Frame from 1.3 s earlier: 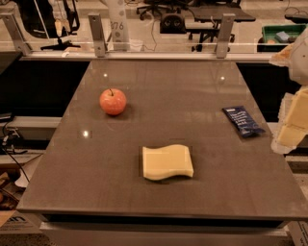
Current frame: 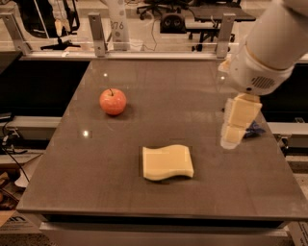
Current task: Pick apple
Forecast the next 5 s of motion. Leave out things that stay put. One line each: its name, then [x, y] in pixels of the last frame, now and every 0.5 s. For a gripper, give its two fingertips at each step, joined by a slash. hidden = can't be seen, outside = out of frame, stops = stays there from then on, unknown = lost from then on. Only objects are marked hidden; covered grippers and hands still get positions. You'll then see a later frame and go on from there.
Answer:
red apple: [113, 102] [113, 102] [113, 102] [113, 102] [113, 102] [113, 102] [113, 102] [113, 102] [113, 102] [112, 101] [110, 95]
robot gripper: [228, 146]/[227, 129] [202, 135]/[202, 119] [181, 129]/[182, 114] [162, 126]/[164, 111] [146, 125]/[149, 110] [133, 125]/[136, 110] [122, 124]/[126, 109] [115, 124]/[120, 107] [108, 122]/[113, 104] [106, 116]/[111, 99] [103, 108]/[109, 92]

